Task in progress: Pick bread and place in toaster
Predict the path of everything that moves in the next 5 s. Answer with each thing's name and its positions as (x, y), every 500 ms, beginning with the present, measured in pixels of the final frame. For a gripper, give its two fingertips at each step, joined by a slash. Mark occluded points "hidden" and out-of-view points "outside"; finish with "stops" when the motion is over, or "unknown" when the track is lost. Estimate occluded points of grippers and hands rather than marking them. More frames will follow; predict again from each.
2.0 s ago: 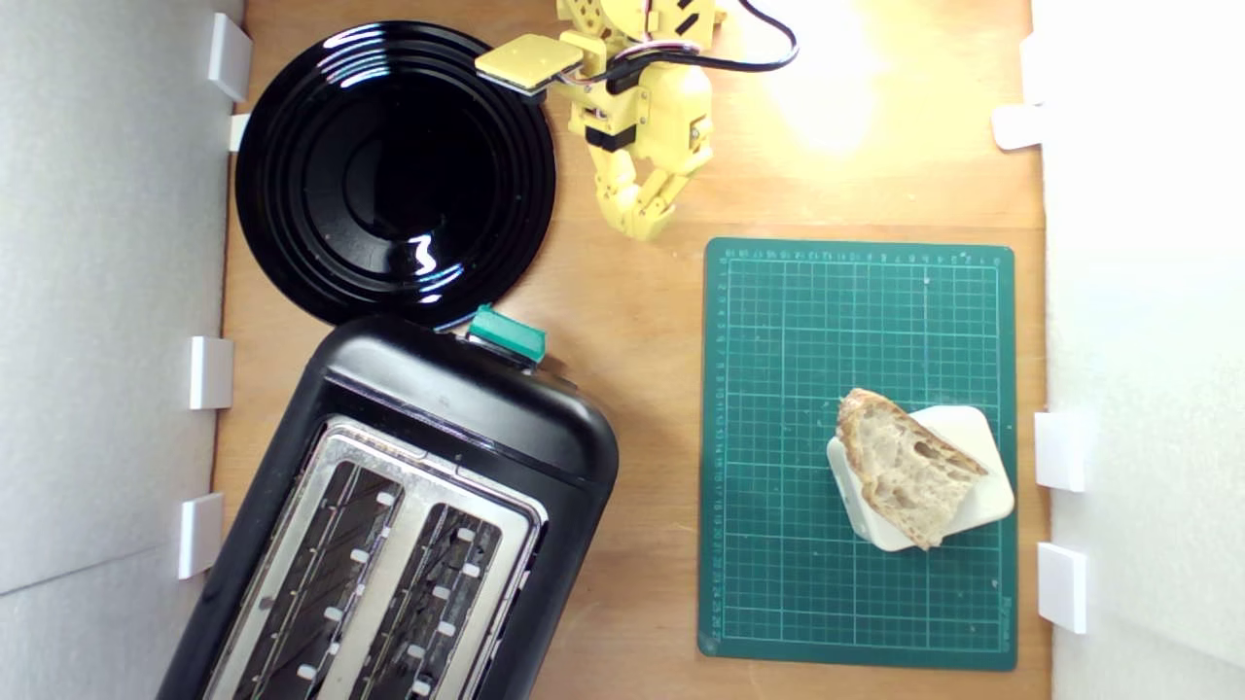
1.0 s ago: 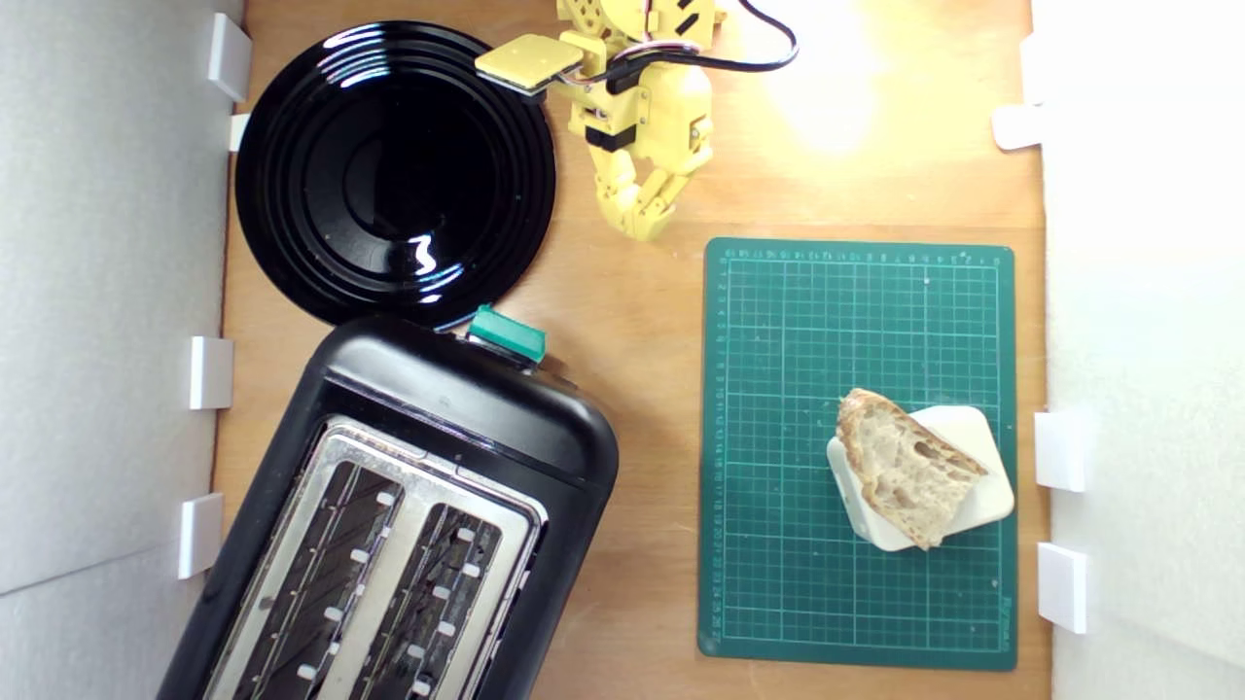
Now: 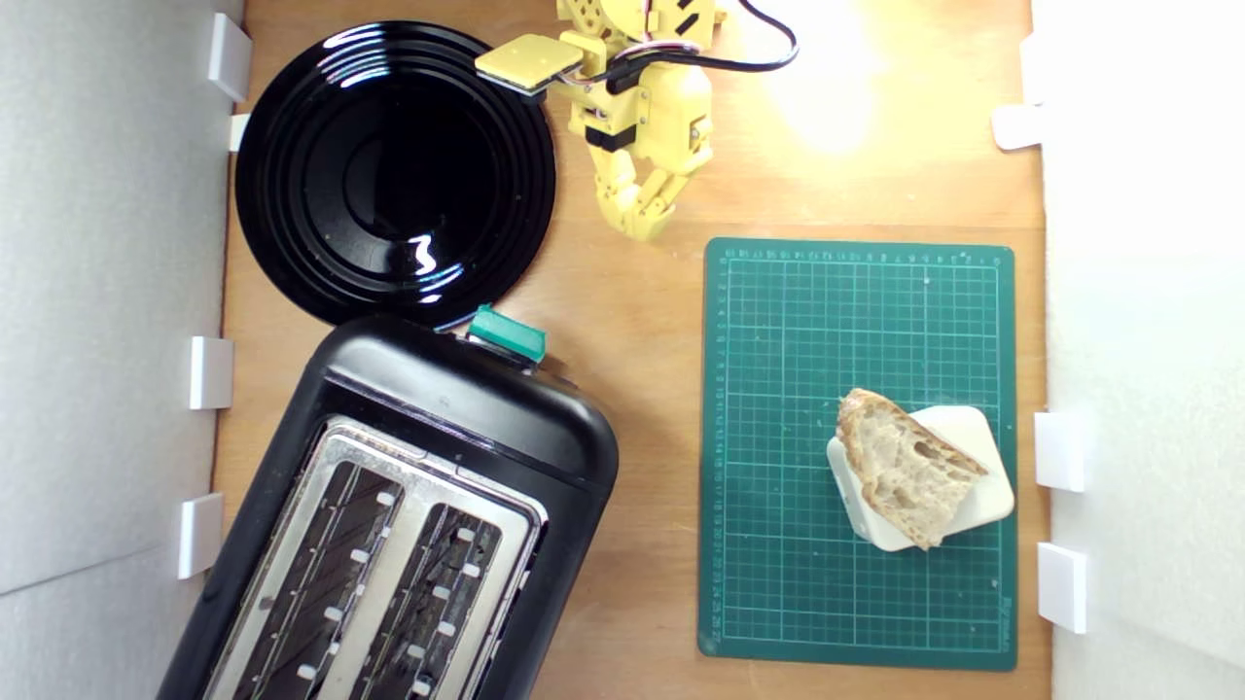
yellow robot gripper: (632, 231)/(644, 235) (632, 231)/(644, 235) (632, 231)/(644, 235) (632, 231)/(644, 235) (638, 231)/(650, 235) (679, 278)/(691, 283) (721, 325)/(732, 331) (760, 350)/(772, 355) (798, 360)/(811, 364) (800, 348)/(848, 364) (794, 360)/(854, 379)

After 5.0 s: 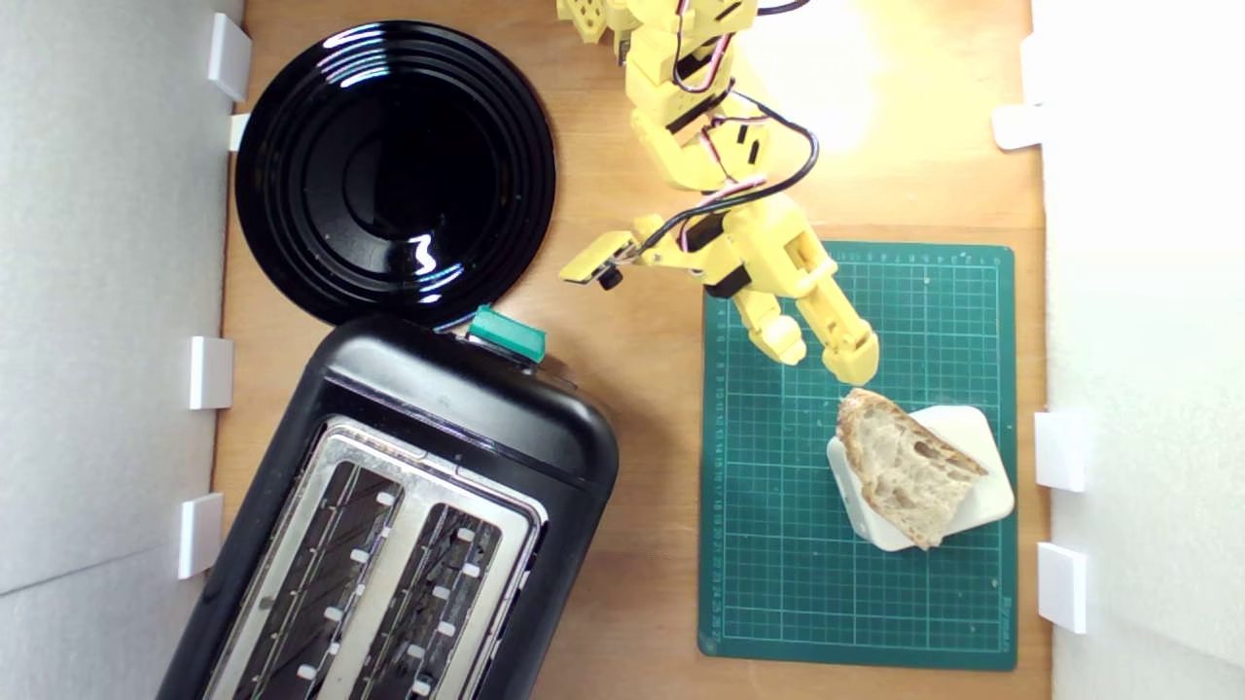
slice of bread: (908, 467) (908, 467) (908, 467) (908, 467) (909, 468) (909, 473) (910, 478) (910, 483) (881, 497) (883, 532) (958, 609)
yellow robot gripper: (794, 360)/(854, 379) (805, 374)/(868, 393) (819, 386)/(885, 405) (836, 397)/(905, 417) (851, 407)/(919, 426) (856, 407)/(914, 427) (862, 408)/(909, 427) (864, 408)/(906, 428) (840, 419)/(886, 442) (841, 434)/(898, 459) (903, 484)/(990, 516)

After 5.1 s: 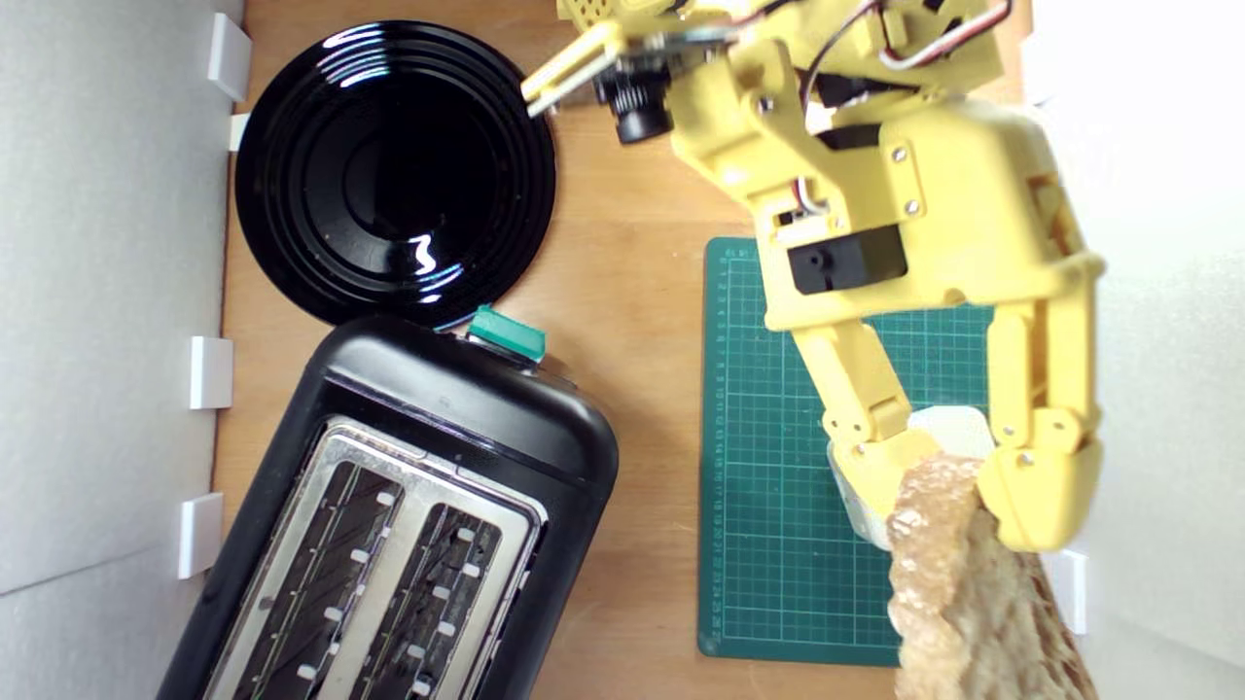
slice of bread: (977, 626) (828, 573) (549, 463) (396, 370) (351, 340) (344, 387) (331, 442) (321, 453) (325, 461) (329, 492) (334, 534)
yellow robot gripper: (918, 496)/(1012, 529) (765, 442)/(886, 455) (521, 331)/(619, 350) (387, 253)/(474, 285) (348, 234)/(427, 272) (338, 284)/(417, 322) (325, 340)/(404, 375) (315, 353)/(391, 390) (319, 365)/(392, 401) (319, 401)/(391, 434) (322, 449)/(392, 480)

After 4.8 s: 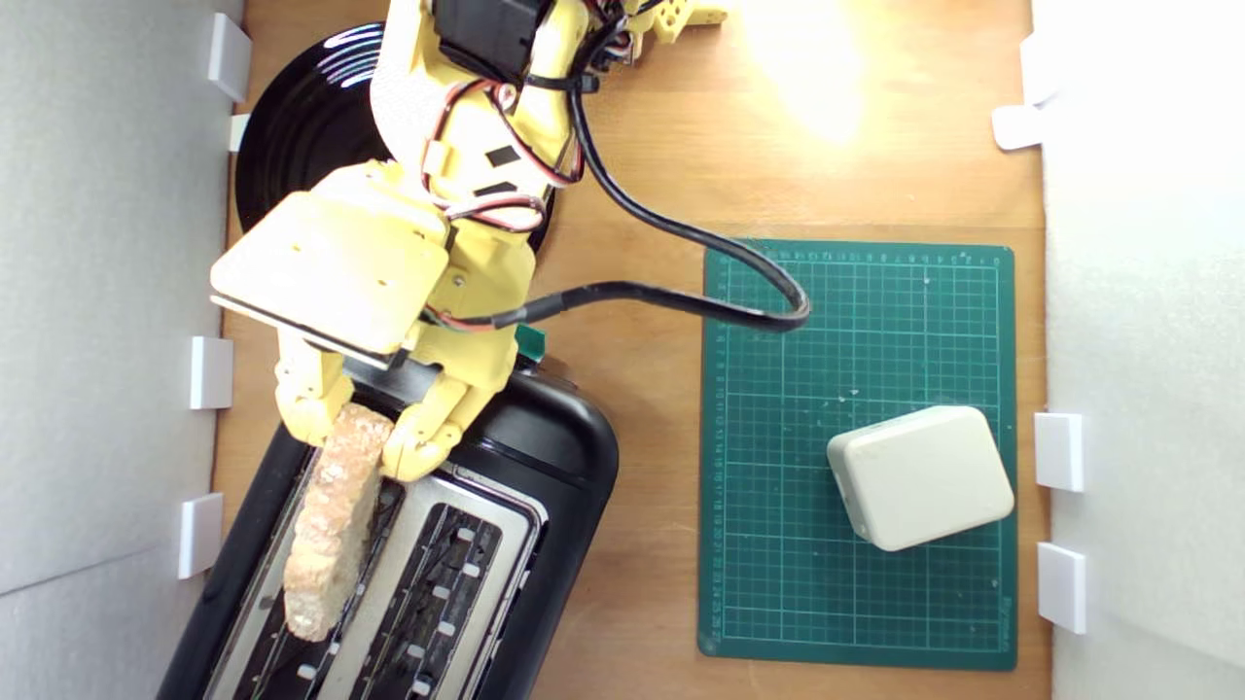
slice of bread: (335, 525) (333, 547) (331, 572) stops
yellow robot gripper: (323, 439)/(393, 471) (322, 464)/(390, 494) (289, 466)/(392, 511) (287, 424)/(404, 484) (542, 388)/(649, 441) (619, 327)/(698, 365) (636, 260)/(682, 282) (654, 193)/(667, 198) (629, 212)/(643, 218) (621, 230)/(633, 236) (624, 233)/(637, 237)

